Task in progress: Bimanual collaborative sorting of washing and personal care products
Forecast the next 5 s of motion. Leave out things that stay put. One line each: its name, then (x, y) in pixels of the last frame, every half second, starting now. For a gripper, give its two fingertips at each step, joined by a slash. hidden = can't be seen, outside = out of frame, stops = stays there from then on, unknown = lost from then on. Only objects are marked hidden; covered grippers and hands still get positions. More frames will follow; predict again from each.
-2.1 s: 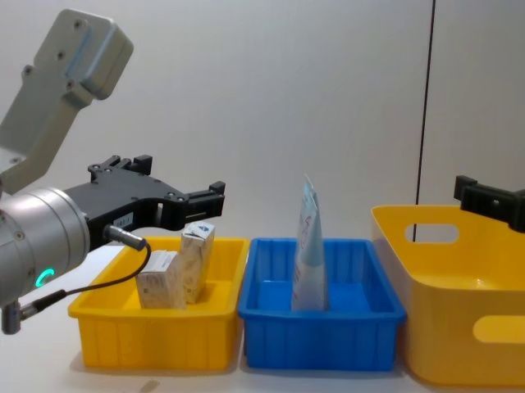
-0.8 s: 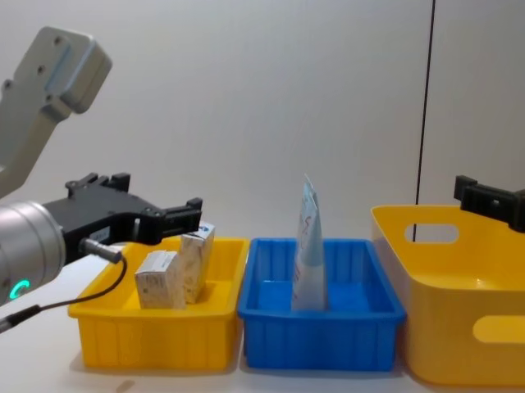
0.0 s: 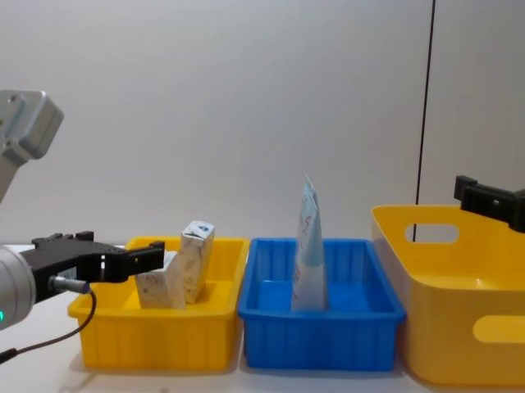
left gripper: (86, 241)/(158, 255) (98, 245)/(168, 250) (117, 253)/(185, 255) (132, 257)/(199, 260) (134, 261)/(200, 265) (129, 261)/(194, 264) (124, 258)/(191, 261) (124, 258)/(190, 262) (126, 265)/(193, 269) (130, 271)/(194, 274) (134, 276)/(185, 279)

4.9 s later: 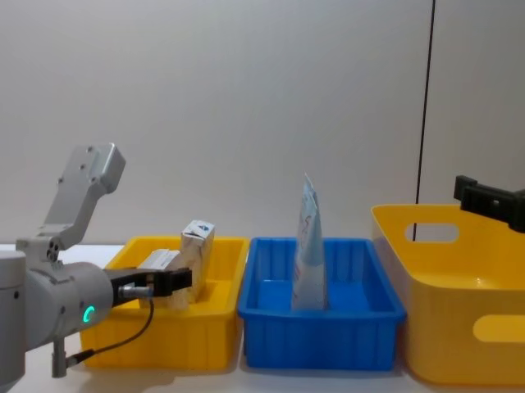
white floral tissue pack: (164, 289) (159, 289) (153, 279) (139, 243) (130, 206) (130, 192) (130, 177) (155, 185) (198, 208) (241, 231) (277, 232)
left gripper: (133, 275)/(188, 278) (137, 280)/(174, 283) (129, 268)/(166, 272) (112, 227)/(148, 232) (101, 184)/(136, 191) (103, 163)/(132, 175) (106, 142)/(129, 158) (132, 142)/(152, 164) (175, 156)/(191, 185) (218, 170)/(231, 205) (256, 172)/(269, 208)
right gripper: (459, 188)/(523, 172) (459, 188)/(523, 172) (459, 188)/(523, 172) (459, 188)/(523, 172) (459, 188)/(523, 172) (459, 188)/(523, 172) (459, 188)/(523, 172) (456, 186)/(521, 171) (449, 183)/(513, 168) (443, 180)/(506, 166) (446, 200)/(488, 176)

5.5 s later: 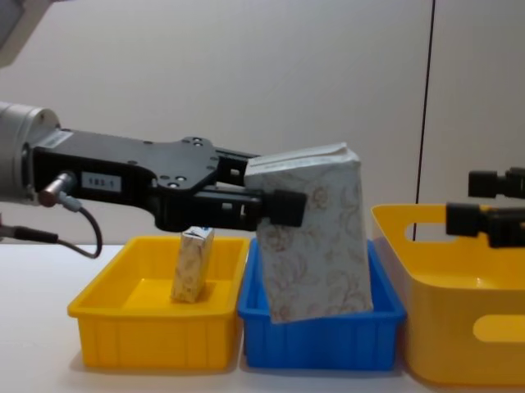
white floral tissue pack: (310, 233) (322, 227) (331, 221) (333, 219) (334, 219) (334, 219) (331, 218) (331, 212) (331, 193) (343, 182) (384, 170)
left gripper: (290, 173)/(304, 210) (302, 167)/(317, 203) (312, 161)/(327, 196) (314, 160)/(329, 195) (315, 160)/(330, 194) (315, 160)/(330, 194) (315, 157)/(329, 193) (314, 155)/(329, 187) (316, 157)/(331, 199) (319, 159)/(330, 208) (320, 159)/(329, 209)
right gripper: (449, 219)/(471, 184) (486, 259)/(479, 209) (518, 293)/(484, 230) (479, 282)/(455, 221) (416, 272)/(408, 216) (358, 272)/(359, 215) (323, 264)/(339, 216) (317, 252)/(338, 215) (317, 235)/(338, 200) (327, 227)/(350, 191) (366, 214)/(388, 181)

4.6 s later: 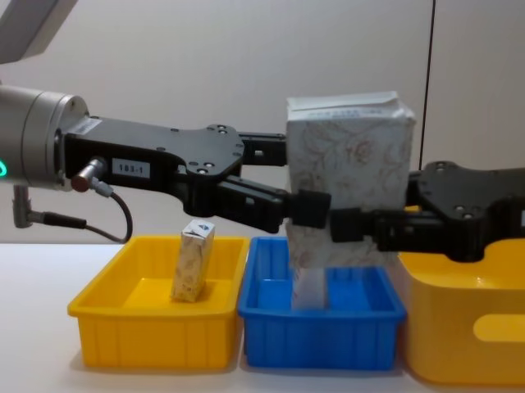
white floral tissue pack: (348, 180) (397, 166) (467, 160) (517, 151) (523, 159) (504, 163) (476, 164) (446, 159) (433, 162) (427, 169) (442, 201)
right gripper: (331, 225)/(354, 189) (378, 210)/(400, 179) (448, 199)/(464, 172) (498, 186)/(514, 164) (518, 189)/(523, 170) (494, 188)/(512, 173) (464, 184)/(489, 174) (436, 179)/(461, 170) (425, 182)/(450, 173) (420, 189)/(446, 180) (423, 191)/(454, 179)

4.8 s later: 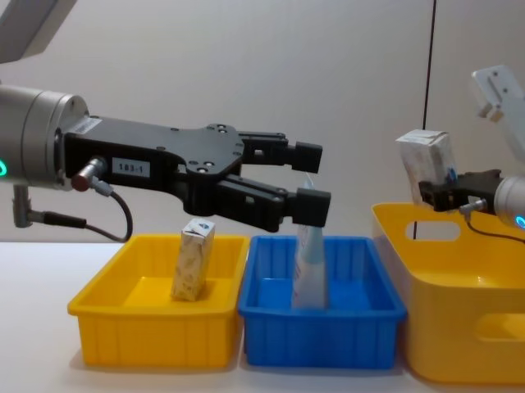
white floral tissue pack: (428, 170) (462, 248) (518, 315) (518, 315) (518, 315) (518, 315) (518, 315) (518, 315) (518, 315) hidden hidden
right gripper: (422, 190)/(447, 181) (424, 192)/(464, 177) (421, 180)/(479, 163) (423, 151)/(487, 136) (422, 141)/(494, 127) (410, 165)/(488, 151) (386, 195)/(464, 183) (343, 222)/(418, 206) (304, 239)/(376, 216) (283, 248)/(352, 223) (275, 248)/(345, 223)

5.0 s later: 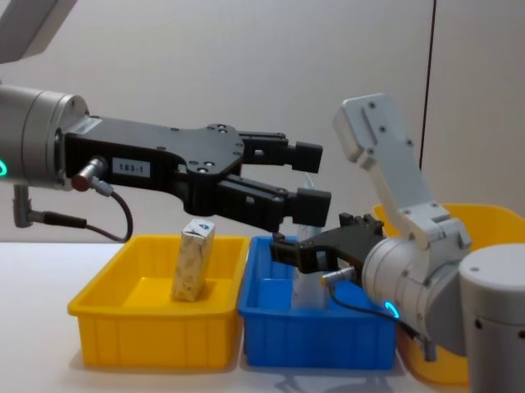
white and light blue tube: (310, 264) (310, 264) (311, 264) (316, 266) (328, 263) (339, 235) (350, 186) (361, 137) (411, 122) (454, 146) (462, 186)
right gripper: (275, 248)/(345, 223) (281, 241)/(345, 220) (291, 236)/(337, 220) (306, 238)/(328, 226) (318, 235)/(339, 224) (333, 200)/(353, 192) (349, 145)/(369, 138) (364, 89)/(384, 84) (415, 79)/(435, 75) (454, 107)/(474, 101) (456, 142)/(481, 136)

